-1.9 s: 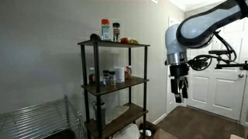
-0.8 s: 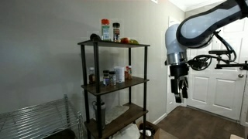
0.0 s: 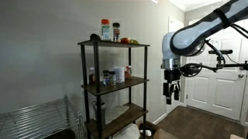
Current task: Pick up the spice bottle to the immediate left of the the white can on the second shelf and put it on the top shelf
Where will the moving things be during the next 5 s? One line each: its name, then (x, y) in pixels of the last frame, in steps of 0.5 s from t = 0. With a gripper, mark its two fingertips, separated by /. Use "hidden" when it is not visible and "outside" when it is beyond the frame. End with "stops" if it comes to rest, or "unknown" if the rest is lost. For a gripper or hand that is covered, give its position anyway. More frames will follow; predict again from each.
gripper: (177, 100)/(169, 104) (164, 101)/(157, 103) (160, 101)/(154, 103) (157, 100)/(151, 102) (152, 97)/(147, 99) (148, 95)/(142, 97) (146, 93)/(140, 95) (144, 91)/(138, 93) (143, 89)/(137, 91) stops

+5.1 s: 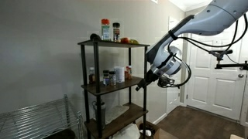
gripper: (143, 88)/(136, 90) (139, 78)/(131, 79) (131, 70)/(124, 71) (127, 76)/(120, 77) (125, 84)/(118, 85) (125, 79)/(119, 80) (125, 79)/(119, 81) (129, 72)/(123, 74) (126, 70)/(120, 72) (123, 72)/(117, 74) (119, 71)/(113, 74)

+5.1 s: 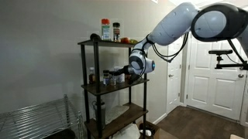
clear spice bottle with black cap: (112, 78) (112, 78) (112, 78) (113, 78) (114, 78) (115, 75) (118, 75) (124, 75) (130, 75) (127, 68) (125, 62)
gripper: (118, 71)/(112, 74) (117, 71)/(110, 74) (115, 72)/(109, 75) (113, 72)/(108, 74) (112, 72)/(108, 74) (114, 69)/(110, 71) (118, 69)/(114, 70) (124, 71)/(120, 72) (128, 69)/(124, 70) (125, 61)/(121, 62) (124, 54)/(120, 56)

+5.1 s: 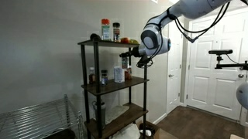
clear spice bottle with black cap: (125, 61) (130, 59) (136, 54) (135, 48) (135, 44) (136, 43) (135, 43) (134, 38) (132, 32) (129, 29) (128, 27)
gripper: (124, 54)/(120, 56) (130, 52)/(126, 53) (136, 48)/(132, 48) (136, 40)/(131, 41) (136, 36)/(130, 37) (136, 35)/(131, 36) (136, 36)/(131, 37) (136, 36)/(131, 37) (131, 24)/(126, 25) (129, 23)/(124, 22) (128, 21)/(123, 20)

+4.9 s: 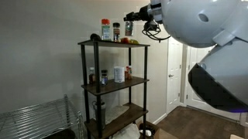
clear spice bottle with black cap: (129, 27) (126, 28) (127, 29) (126, 30) (126, 32) (126, 33) (127, 35) stops
gripper: (129, 21)/(124, 20) (126, 23)/(121, 22) (127, 24)/(123, 23) (128, 26)/(123, 25) (126, 27)/(122, 26) (127, 29)/(122, 28) (128, 32)/(123, 31) (130, 32)/(122, 31) (129, 26)/(121, 24) (134, 25)/(126, 23) (140, 32)/(132, 29)

